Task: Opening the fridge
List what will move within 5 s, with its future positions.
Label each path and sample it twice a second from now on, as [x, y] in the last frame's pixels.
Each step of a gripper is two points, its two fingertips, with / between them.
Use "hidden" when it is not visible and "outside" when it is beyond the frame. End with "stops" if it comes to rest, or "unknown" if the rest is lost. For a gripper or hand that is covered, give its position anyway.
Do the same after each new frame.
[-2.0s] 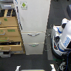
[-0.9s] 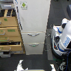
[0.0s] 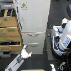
left gripper: [27, 45]/[31, 52] [28, 40]/[32, 45] [27, 36]/[32, 41] [28, 34]/[33, 38] [25, 32]/[30, 34] [23, 28]/[28, 31] [20, 23]/[26, 25] [20, 21]/[26, 24] [19, 20]/[25, 23] [16, 21]/[22, 23] [17, 23]/[22, 25]

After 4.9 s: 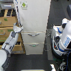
white fridge door: [33, 14] [33, 14] [33, 14] [33, 14] [33, 15] [33, 15] [33, 15] [33, 18] [34, 21] [39, 25] [48, 27]
left gripper: [17, 23]/[22, 25] [20, 23]/[24, 26] [20, 22]/[24, 24] [20, 22]/[23, 23] [20, 23]/[23, 24] [20, 24]/[22, 24] [20, 24]/[21, 25] [14, 31]/[15, 33] [7, 38]/[7, 42] outside [9, 34]/[9, 41]

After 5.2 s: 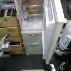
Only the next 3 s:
white fridge door: [52, 27] [55, 27] [58, 26] [59, 24] [61, 22] [61, 22] [60, 23]
left gripper: [9, 34]/[9, 41] [22, 34]/[24, 40] [35, 34]/[39, 39] [50, 35]/[52, 41] [65, 37]/[66, 44] [70, 42]/[70, 54] [70, 49]/[70, 67]

